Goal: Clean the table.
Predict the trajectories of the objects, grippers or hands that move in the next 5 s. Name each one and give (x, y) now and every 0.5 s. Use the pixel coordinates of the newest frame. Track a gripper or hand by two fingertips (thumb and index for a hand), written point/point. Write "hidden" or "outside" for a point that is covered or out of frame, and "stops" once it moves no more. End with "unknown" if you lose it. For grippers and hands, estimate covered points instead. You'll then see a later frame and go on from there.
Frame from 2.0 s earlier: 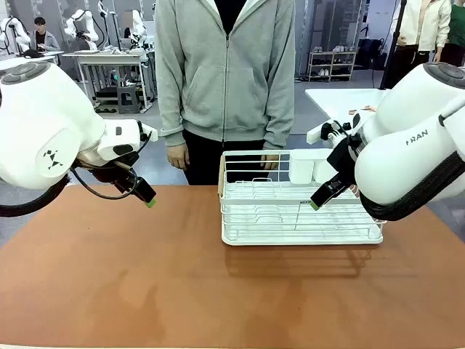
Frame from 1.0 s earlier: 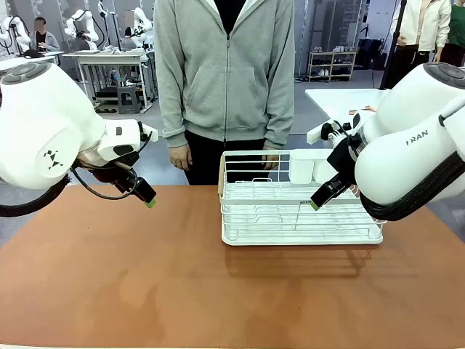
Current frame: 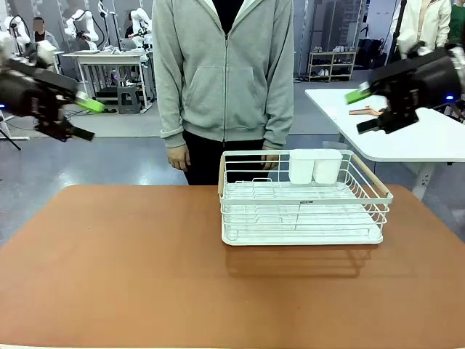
lint roller with pink handle: (370, 110) (370, 110) (370, 110) (370, 110) (370, 110) (370, 109) (371, 105) (372, 101) (369, 97) (341, 96) (274, 106)
hand on the left: (189, 164)/(185, 171) (188, 165)/(185, 172) (188, 166)/(184, 173) (187, 168)/(183, 174) (195, 175)/(191, 179) (209, 179)/(204, 182) (235, 168)/(230, 171) (261, 157)/(256, 160) (285, 144)/(281, 148) (292, 125)/(287, 131) (257, 112)/(253, 119)
hand on the right: (262, 164)/(265, 170) (261, 164)/(264, 170) (260, 162)/(263, 169) (259, 160)/(262, 168) (275, 141)/(279, 149) (297, 121)/(301, 129) (321, 114)/(321, 121) (345, 107)/(341, 114) (361, 99)/(354, 106) (336, 91)/(331, 98) (277, 97)/(276, 103)
robot's left gripper: (95, 110)/(90, 137) (14, 113)/(19, 152) outside outside stops
robot's right gripper: (357, 130)/(348, 101) (431, 147)/(434, 107) outside outside outside stops

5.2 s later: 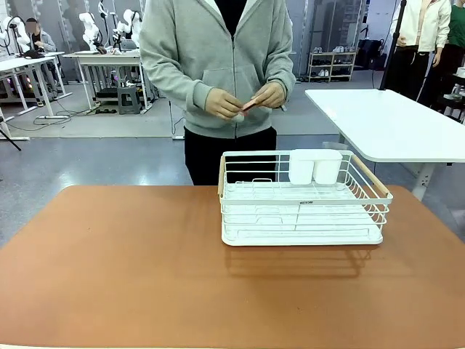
lint roller with pink handle: (247, 110) (248, 110) (292, 115) (336, 120) (380, 125) (385, 127) (380, 127) (373, 126) (373, 126) (376, 128) (377, 127)
hand on the left: (243, 107)/(239, 113) (240, 108)/(242, 114) (231, 129)/(231, 135) (221, 151)/(220, 156) (211, 172)/(209, 177) (211, 171)/(209, 177) (206, 171)/(203, 177) (200, 170)/(197, 177) (197, 171)/(194, 178) stops
hand on the right: (254, 100)/(254, 105) (251, 106)/(246, 112) (294, 111)/(289, 118) (336, 115)/(331, 124) (378, 120)/(373, 129) (382, 120)/(378, 132) (377, 120)/(374, 132) (370, 121)/(367, 131) (371, 120)/(368, 131) (374, 122)/(371, 134) (376, 121)/(372, 133)
robot's right gripper: outside outside outside outside outside outside outside outside (457, 132)/(441, 90) (437, 130)/(426, 87) (416, 140)/(407, 98)

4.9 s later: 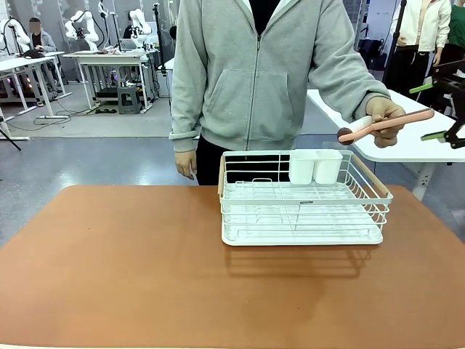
hand on the left: (195, 172)/(193, 180) (195, 172)/(193, 180) (195, 172)/(193, 180) (195, 172)/(193, 180) (194, 173)/(192, 180) (193, 175)/(190, 182) (194, 175)/(192, 182) (195, 175)/(193, 182) (199, 174)/(196, 182) (212, 173)/(204, 185) (225, 172)/(212, 187)
hand on the right: (376, 121)/(372, 133) (376, 121)/(373, 134) (377, 124)/(375, 137) (379, 126)/(378, 141) (368, 134)/(367, 148) (336, 152)/(341, 159) (317, 159)/(320, 166) (298, 166)/(300, 174) (288, 172)/(289, 180) (312, 171)/(316, 180) (337, 171)/(342, 180)
robot's right gripper: (421, 136)/(412, 94) (404, 146)/(394, 111) (396, 138)/(392, 122) (395, 132)/(394, 128) (396, 135)/(394, 127) stops

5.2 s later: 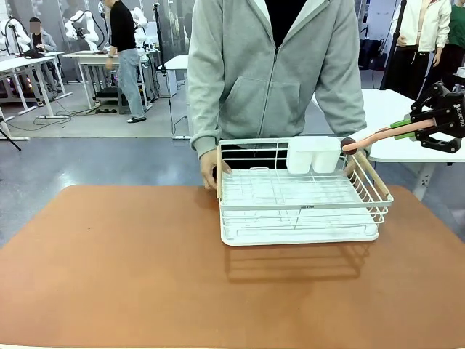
white wire dish rack: (302, 193) (276, 172) (249, 152) (223, 132) (200, 125) (202, 122) (215, 120) (231, 120) (224, 121) (218, 123) (215, 124)
lint roller with pink handle: (379, 135) (381, 133) (384, 131) (386, 129) (375, 149) (369, 161) (363, 175) (354, 192) (346, 196) (338, 199) (318, 201)
pink paper scrap: hidden hidden hidden (308, 222) (308, 222) (308, 222) (308, 222) (308, 222) (308, 222) (308, 222) (297, 219)
hand on the left: (230, 172)/(216, 188) (211, 151)/(199, 167) (192, 130)/(181, 146) (173, 109)/(164, 125) (158, 106)/(150, 123) (160, 105)/(153, 121) (170, 103)/(163, 119) (181, 101)/(175, 116) (178, 103)/(172, 117) (174, 104)/(168, 118) (173, 106)/(167, 119)
hand on the right: (347, 171)/(353, 180) (325, 154)/(329, 165) (302, 137)/(305, 150) (280, 121)/(280, 135) (260, 119)/(262, 135) (261, 113)/(264, 132) (271, 108)/(275, 127) (284, 107)/(287, 123) (279, 110)/(282, 126) (273, 113)/(278, 130) (271, 115)/(276, 132)
robot's right gripper: (396, 136)/(393, 127) (396, 136)/(393, 127) (396, 136)/(393, 127) (402, 124)/(398, 116) (393, 139)/(388, 133) (381, 160)/(376, 156) (379, 164)/(374, 159) (369, 183)/(364, 178) (370, 187)/(365, 183) (361, 194)/(357, 189) (336, 196)/(332, 191)

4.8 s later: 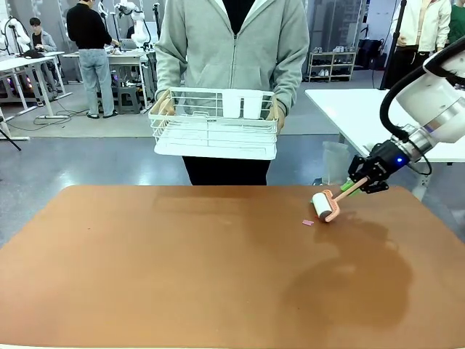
white wire dish rack: (214, 124) (215, 124) (213, 125) (210, 127) (214, 127) (218, 128) (220, 129) (213, 130) (210, 135) (226, 161) (230, 186)
lint roller with pink handle: (333, 201) (294, 201) (281, 198) (293, 177) (342, 169) (392, 161) (421, 156) stops
pink paper scrap: (308, 222) (280, 213) (264, 215) (275, 193) hidden hidden hidden hidden hidden hidden hidden
hand on the left: (172, 105)/(166, 119) (174, 107)/(168, 120) (172, 108)/(166, 121) (170, 109)/(163, 122) (172, 112)/(165, 124) (173, 115)/(167, 126) (174, 117)/(167, 127) (168, 117)/(161, 128) (162, 120)/(155, 133) (170, 138)/(162, 151) (176, 154)/(156, 167)
hand on the right: (270, 115)/(275, 132) (271, 116)/(276, 132) (268, 118)/(275, 134) (265, 120)/(272, 135) (269, 119)/(275, 133) (272, 118)/(277, 131) (273, 118)/(278, 130) (268, 119)/(274, 131) (266, 119)/(273, 133) (286, 138)/(293, 153) (296, 161)/(306, 175)
robot's right gripper: (349, 195)/(344, 190) (310, 196)/(305, 191) (292, 193)/(288, 188) (308, 170)/(303, 165) (393, 162)/(386, 159) (436, 141)/(427, 139) stops

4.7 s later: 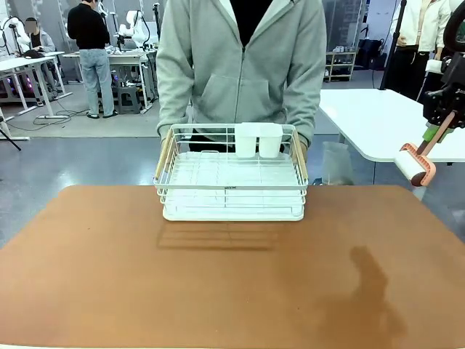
white wire dish rack: (232, 173) (230, 194) (230, 196) stops
lint roller with pink handle: (421, 156) (421, 156) (421, 156) (421, 156) (418, 154) (415, 151) (409, 152) (392, 154) (370, 155) (367, 183) (367, 198)
teal paper scrap: hidden hidden hidden hidden hidden hidden hidden hidden (383, 167) (382, 193) (383, 208)
red paper scrap: hidden hidden hidden hidden hidden hidden hidden (389, 168) (362, 167) (361, 194) (360, 209)
pink paper scrap: hidden hidden hidden hidden hidden hidden (391, 174) (371, 170) (350, 167) (348, 193) (348, 208)
hand on the left: (173, 145)/(165, 158) (178, 160)/(150, 172) (189, 163)/(173, 173) (200, 165)/(195, 173) (192, 163)/(188, 170) (178, 159)/(174, 166) (171, 157)/(166, 164) (182, 160)/(178, 167) (199, 162)/(196, 170) stops
hand on the right: (295, 148)/(302, 162) (296, 169)/(308, 184) (299, 168)/(307, 179) (302, 167)/(306, 175) (287, 163)/(291, 171) (268, 159)/(272, 167) (256, 157)/(259, 165) (260, 157)/(263, 165) (272, 159)/(275, 167) (278, 162)/(282, 168) (278, 162)/(283, 168)
robot's right gripper: (436, 141)/(427, 139) (436, 141)/(427, 139) (436, 141)/(427, 139) (436, 141)/(427, 139) (436, 141)/(427, 139) (436, 141)/(427, 139) (420, 133)/(411, 131) (401, 148)/(396, 144) (379, 143)/(375, 139) (377, 173)/(374, 168) (377, 196)/(375, 191)

